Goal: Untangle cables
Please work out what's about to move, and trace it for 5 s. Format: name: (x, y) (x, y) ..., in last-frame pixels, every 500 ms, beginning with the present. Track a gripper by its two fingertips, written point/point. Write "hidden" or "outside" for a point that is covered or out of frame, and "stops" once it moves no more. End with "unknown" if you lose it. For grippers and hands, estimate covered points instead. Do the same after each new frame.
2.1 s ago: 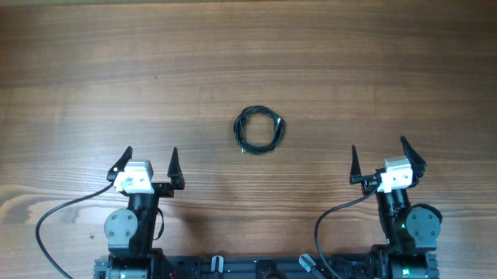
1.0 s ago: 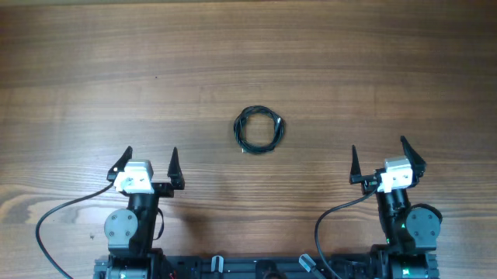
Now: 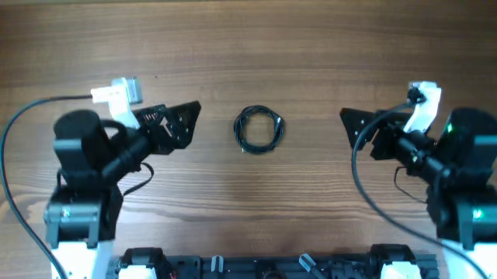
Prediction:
thick black cable: (259, 129) (259, 129) (259, 129) (260, 129) (261, 129) (262, 130) (262, 131) (258, 124) (247, 118) (239, 127) (238, 127)
thin black cable: (259, 129) (259, 129) (259, 129) (260, 129) (261, 129) (262, 130) (262, 131) (258, 124) (247, 118) (239, 127) (238, 127)
black cable with silver USB plug: (259, 129) (259, 129) (259, 129) (260, 129) (261, 129) (262, 130) (262, 131) (258, 124) (247, 118) (239, 127) (238, 127)
robot's left gripper: (167, 108)/(198, 106) (211, 118)/(245, 123) (222, 124)/(234, 123) (240, 133)/(250, 132) (238, 135)/(247, 133) (239, 137)/(244, 136) (237, 138)/(253, 134) (240, 132)/(240, 132) (252, 111)/(252, 111) (213, 124)/(230, 124) (219, 129)/(226, 128)
robot's right gripper: (343, 112)/(376, 114) (309, 141)/(337, 125) (334, 147)/(374, 152) (302, 153)/(341, 149) (302, 152)/(341, 148) (300, 151)/(338, 148) (297, 150)/(335, 147) (297, 150)/(335, 147) (296, 149)/(333, 143) (289, 140)/(326, 133) (263, 130)/(293, 128)

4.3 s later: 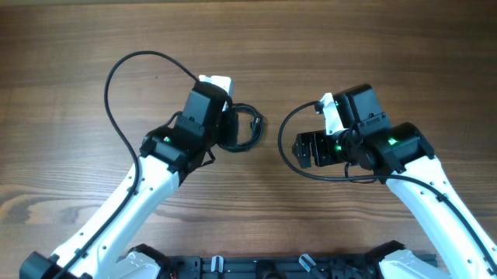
thick black cable: (240, 127) (239, 127) (238, 127) (235, 127) (232, 128) (226, 128) (227, 127) (248, 117) (261, 107) stops
thin black cable: (240, 127) (239, 127) (238, 127) (235, 127) (232, 128) (226, 128) (227, 128) (248, 119) (260, 110) stops
black cable with silver USB plug: (240, 127) (239, 127) (238, 127) (235, 127) (232, 128) (226, 128) (227, 128) (248, 120) (260, 112) (258, 113) (256, 114)
robot's left gripper: (223, 115)/(234, 116) (215, 128)/(227, 127) (220, 130)/(230, 128) (207, 116)/(215, 113) (212, 108)/(216, 106) (206, 109)/(210, 108) (205, 110)/(209, 109) (214, 119)/(214, 119) (246, 118)/(248, 119) (240, 106)/(243, 106) (231, 105)/(231, 105)
robot's right gripper: (294, 149)/(331, 143) (268, 131)/(299, 129) (260, 124)/(289, 122) (236, 130)/(262, 130) (227, 133)/(255, 133) (240, 125)/(266, 134) (233, 139)/(234, 139) (274, 111)/(277, 111) (278, 103)/(281, 103) (272, 97)/(276, 96) (280, 97)/(284, 96)

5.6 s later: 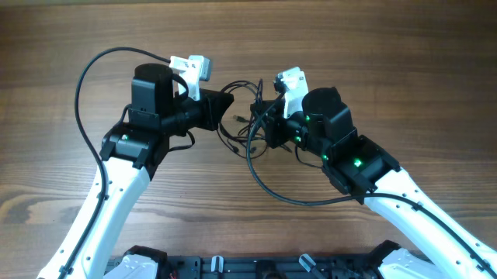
thick black cable: (245, 115) (235, 120) (234, 109) (233, 109) (233, 109) (257, 107) (316, 103) (413, 170) (429, 164) (436, 160) (436, 160)
thin black cable: (243, 117) (232, 120) (235, 109) (234, 109) (233, 109) (235, 115) (241, 130) (243, 136) stops
black cable with silver USB plug: (242, 119) (231, 124) (233, 112) (232, 112) (232, 112) (233, 120) (236, 140) (237, 149) stops
robot's left gripper: (232, 97)/(232, 97) (228, 76)/(228, 76) (194, 90)/(194, 90) (194, 104)/(194, 104) (194, 104)/(194, 104) (194, 107)/(194, 107) (194, 110)/(194, 110) (194, 114)/(194, 114) (194, 117)/(194, 117) stops
robot's right gripper: (253, 106)/(256, 104) (244, 123)/(252, 120) (248, 133)/(280, 120) (225, 106)/(249, 106) (231, 99)/(241, 102) (225, 124)/(225, 124) (296, 66)/(296, 66) (495, 83)/(495, 83) outside outside (464, 135)/(450, 170)

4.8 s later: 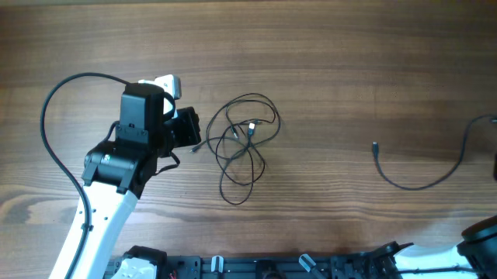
thick black cable: (436, 160) (436, 160) (436, 160) (435, 155) (451, 126) (464, 103) stops
robot's left gripper: (196, 118)/(197, 118) (197, 118)/(197, 118) (197, 118)/(197, 118) (197, 118)/(197, 118) (197, 118)/(197, 118) (197, 117)/(197, 117) (154, 107)/(177, 97) (110, 117)/(138, 96) (111, 121)/(139, 99) stops
robot's right gripper: outside (413, 156)/(427, 191) (427, 160)/(438, 188) (434, 176)/(436, 183) (487, 132)/(487, 133) outside (316, 105)/(340, 106) (234, 149)/(254, 126) (215, 111)/(244, 105) (222, 90)/(237, 99) (247, 104)/(247, 104)

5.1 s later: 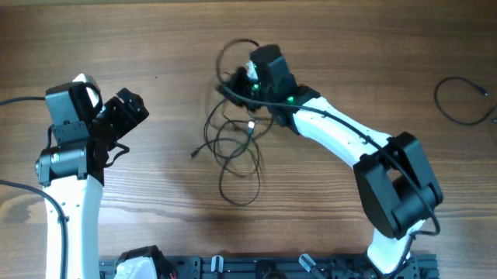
thin black cable: (238, 128) (253, 78) (305, 89) (312, 87) (315, 84) (318, 74) (354, 93) (420, 137) (459, 164) (464, 167) (464, 167)
black cable with silver USB plug: (234, 149) (228, 146) (262, 164) (265, 164) (266, 167) (205, 145) (200, 141) (210, 140) stops
robot's left gripper: (112, 121)/(140, 99) (115, 126)/(142, 105) (204, 128)/(224, 140) (268, 170)/(279, 190) (290, 169)/(290, 169) (204, 123)/(204, 123) (174, 123)/(202, 119) (178, 121)/(192, 118) (180, 127)/(193, 124) (193, 129)/(206, 127) (196, 129)/(208, 128)
robot's right gripper: (215, 85)/(215, 85) (269, 26)/(269, 26) (326, 21)/(326, 21) (332, 19)/(332, 19) (338, 16)/(338, 16) (384, 19)/(384, 19) (463, 39)/(463, 39) outside outside (458, 117)/(452, 153) (425, 85)/(425, 85)

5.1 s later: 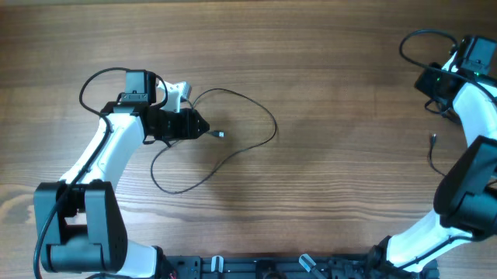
thick black cable: (464, 103) hidden (490, 138) (481, 133) hidden hidden hidden (492, 132) (492, 132) (492, 132) hidden
thin black cable: (464, 167) (464, 167) (464, 173) (468, 176) (472, 178) (470, 178) (468, 177) (466, 177) (466, 177) (466, 177) hidden
black cable with silver USB plug: (214, 139) (214, 139) (214, 139) (214, 139) (214, 139) (214, 139) (214, 139) (214, 139) (213, 138) (206, 137) (314, 80)
robot's left gripper: (196, 129)/(208, 128) (205, 129)/(218, 129) (209, 130)/(222, 130) (209, 130)/(222, 130) (209, 130)/(222, 130) (210, 127)/(222, 128) (209, 126)/(223, 126) (137, 104)/(143, 99) (156, 124)/(163, 121) (133, 118)/(141, 114) (133, 122)/(141, 118)
robot's right gripper: (429, 84)/(429, 84) (433, 93)/(434, 93) outside (420, 102)/(422, 108) (464, 171)/(464, 173) (452, 146)/(454, 159) (476, 111)/(489, 139) (290, 124)/(323, 124) (214, 161)/(245, 173) (206, 158)/(207, 158) (322, 58)/(323, 58)

